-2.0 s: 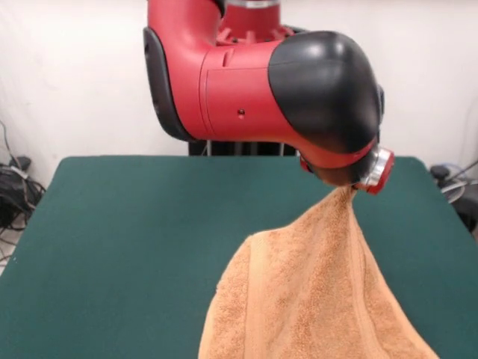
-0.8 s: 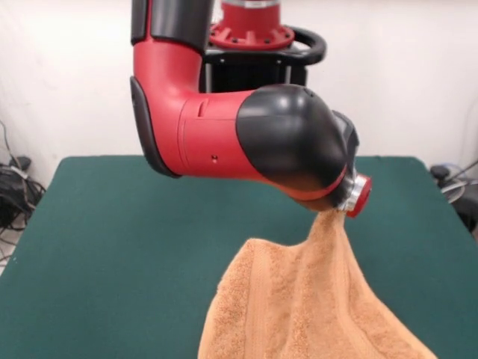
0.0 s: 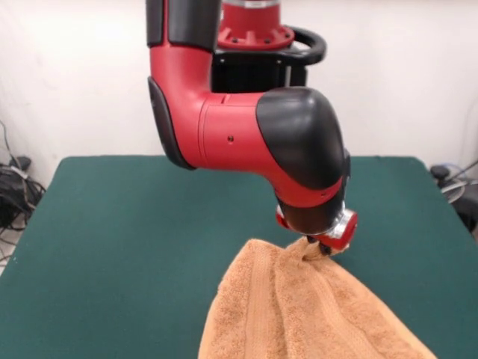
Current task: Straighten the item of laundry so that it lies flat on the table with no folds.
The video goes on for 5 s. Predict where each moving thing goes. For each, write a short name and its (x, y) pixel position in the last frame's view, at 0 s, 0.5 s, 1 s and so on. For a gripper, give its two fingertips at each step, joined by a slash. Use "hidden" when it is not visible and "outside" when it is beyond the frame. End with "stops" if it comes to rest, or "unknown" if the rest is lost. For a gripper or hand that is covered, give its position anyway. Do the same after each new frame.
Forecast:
orange towel: (305, 326) (306, 325) (312, 313) (329, 289) (336, 272) (334, 280) stops
gripper: (324, 249)/(324, 249) (328, 243)/(328, 243) (357, 210)/(357, 210) (374, 174)/(374, 174) (381, 155)/(381, 155) (395, 157)/(371, 152) (394, 159)/(371, 155) (388, 196)/(362, 192) (399, 200)/(367, 195) (388, 207)/(352, 199) (384, 294)/(342, 283)

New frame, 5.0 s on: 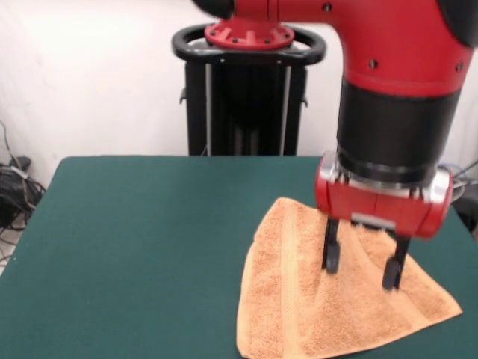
gripper: (384, 294)/(342, 283) (384, 327)/(341, 315) (367, 237)/(326, 228) (295, 167)/(259, 160) (256, 184)/(221, 175) (245, 194)/(210, 184) (282, 185)/(248, 177) (299, 186)/(267, 180) (292, 205)/(261, 199) (272, 226)/(242, 220) (288, 206)/(260, 202)

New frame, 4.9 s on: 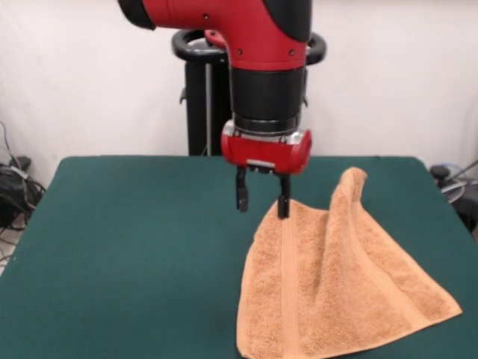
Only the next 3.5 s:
gripper: (282, 213)/(254, 209) (306, 178)/(279, 175) (310, 166)/(284, 164) (315, 172)/(290, 170) (322, 172)/(297, 170) (322, 168)/(297, 166) (321, 176)/(296, 174) (312, 180)/(287, 178)

